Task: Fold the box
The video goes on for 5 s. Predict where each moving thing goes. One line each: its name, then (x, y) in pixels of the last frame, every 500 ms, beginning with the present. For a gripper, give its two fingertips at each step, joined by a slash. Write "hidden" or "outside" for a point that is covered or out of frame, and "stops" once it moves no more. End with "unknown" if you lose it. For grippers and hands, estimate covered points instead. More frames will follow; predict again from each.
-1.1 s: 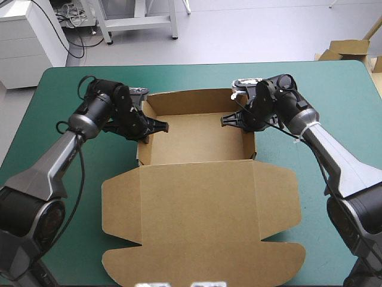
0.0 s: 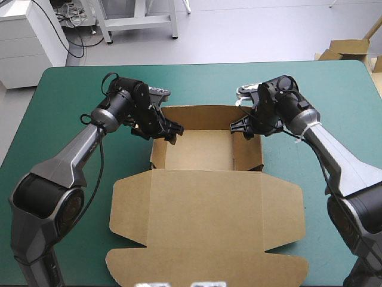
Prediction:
brown cardboard box with open lid: (207, 201) (207, 201) (207, 201) (207, 201) (211, 202) (228, 197) (302, 179) (322, 181) (332, 184) stops
left gripper: (173, 144)/(147, 139) (144, 100)/(122, 92) (107, 98)/(79, 92) (100, 199)/(76, 190) (90, 249)/(63, 237) (89, 265)/(63, 253) stops
right gripper: (248, 140)/(267, 136) (252, 109)/(274, 108) (251, 112)/(273, 111) (244, 151)/(264, 147) (249, 149)/(255, 148) (267, 146)/(273, 145) (358, 139)/(364, 140) outside outside outside outside

